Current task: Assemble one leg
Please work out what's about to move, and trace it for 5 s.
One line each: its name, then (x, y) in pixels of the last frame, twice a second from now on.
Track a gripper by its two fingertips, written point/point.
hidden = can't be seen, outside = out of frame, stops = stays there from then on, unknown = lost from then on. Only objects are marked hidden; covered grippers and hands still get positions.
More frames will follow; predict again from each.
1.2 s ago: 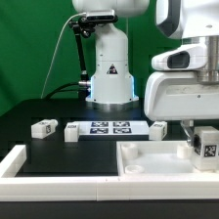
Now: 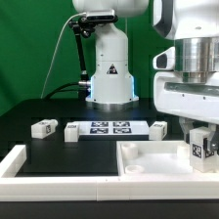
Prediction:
gripper: (194, 144)/(207, 149) (193, 141)/(214, 149) (187, 144)/outside (186, 143)/outside (196, 144)/(215, 144) (196, 143)/(214, 146) (195, 143)/(207, 148) (194, 143)/(208, 148) (187, 142)/outside (186, 145)/outside (186, 146)/(217, 145)

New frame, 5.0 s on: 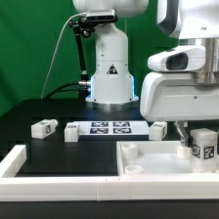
white table leg with tags: (204, 151) (203, 151) (203, 151) (203, 151) (203, 151) (203, 151) (203, 151) (202, 151) (198, 151) (189, 150) (185, 150)
white square tabletop: (166, 163) (166, 163) (166, 163) (166, 163) (166, 163) (166, 163) (166, 163) (165, 162) (163, 161) (157, 159) (154, 159)
gripper: (186, 146)/(217, 145) (193, 146)/(212, 146) (197, 145)/(213, 148) (197, 145)/(210, 148) (186, 144)/outside (187, 144)/outside (184, 145)/outside (191, 145)/(212, 144) (191, 145)/(210, 146) (182, 144)/(200, 146) (171, 142)/(197, 147)

